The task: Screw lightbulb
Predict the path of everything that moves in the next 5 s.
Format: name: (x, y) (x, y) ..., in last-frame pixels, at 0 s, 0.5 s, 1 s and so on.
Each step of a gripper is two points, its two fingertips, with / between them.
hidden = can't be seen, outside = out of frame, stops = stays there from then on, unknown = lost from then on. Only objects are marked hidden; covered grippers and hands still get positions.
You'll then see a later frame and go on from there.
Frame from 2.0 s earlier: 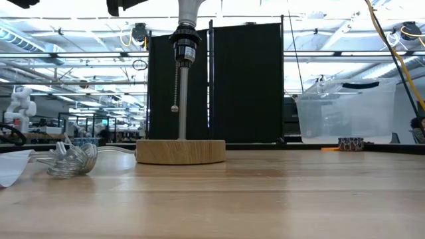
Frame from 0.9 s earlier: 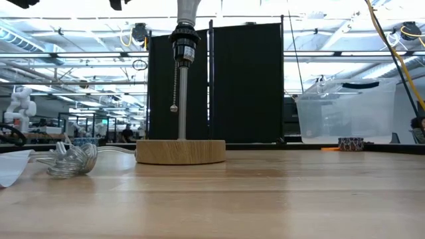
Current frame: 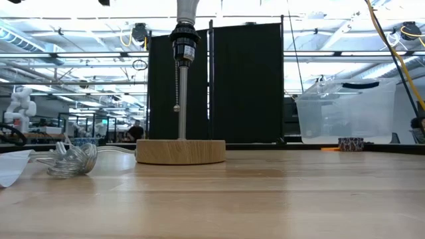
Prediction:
robot's left gripper: outside outside (160, 11)/outside outside outside outside outside outside outside (156, 3)/outside (152, 10)/(161, 2)

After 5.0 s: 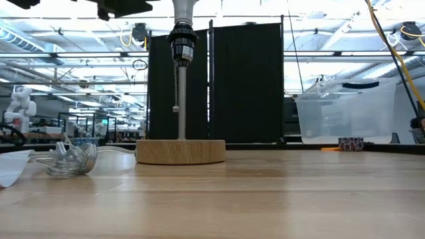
robot's left gripper: (152, 10)/(161, 2) outside outside outside (161, 4)/outside (160, 15)/(167, 4) outside outside outside (156, 16)/(163, 5) outside

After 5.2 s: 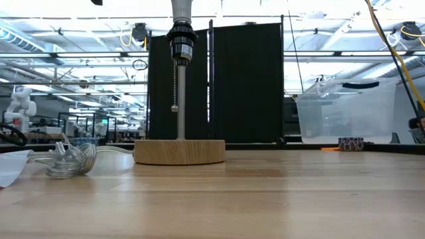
robot's left gripper: outside outside outside (159, 9)/outside (150, 17)/(154, 7) outside outside (149, 5)/outside outside outside outside

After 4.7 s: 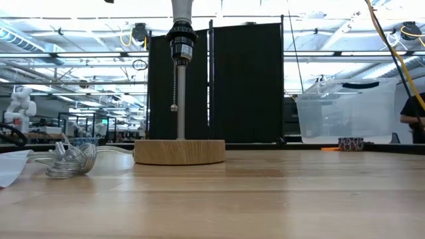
robot's left gripper: outside outside (152, 13)/(161, 4) outside outside (153, 2)/outside (152, 19)/(159, 11) outside outside (158, 8)/outside (163, 11)/outside

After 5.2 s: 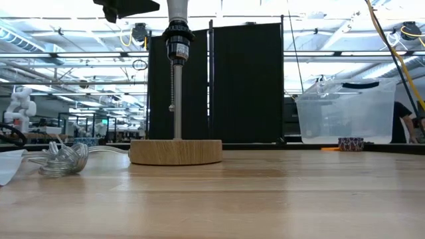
robot's left gripper: (159, 10)/outside outside outside outside outside (155, 10)/outside (152, 8)/outside outside outside outside (155, 20)/(163, 11)

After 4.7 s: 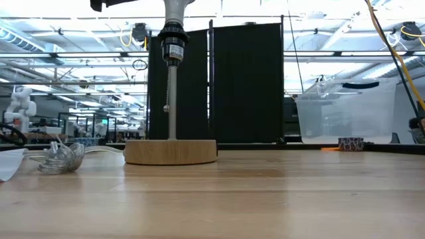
robot's left gripper: (147, 2)/outside (156, 21)/(164, 12) outside outside (150, 0)/outside (152, 13)/(158, 1) (157, 26)/(164, 16) outside outside (147, 1)/outside (153, 19)/(159, 9)
robot's right gripper: outside outside (206, 3)/(206, 3) outside outside outside outside (208, 4)/(208, 4) outside outside outside

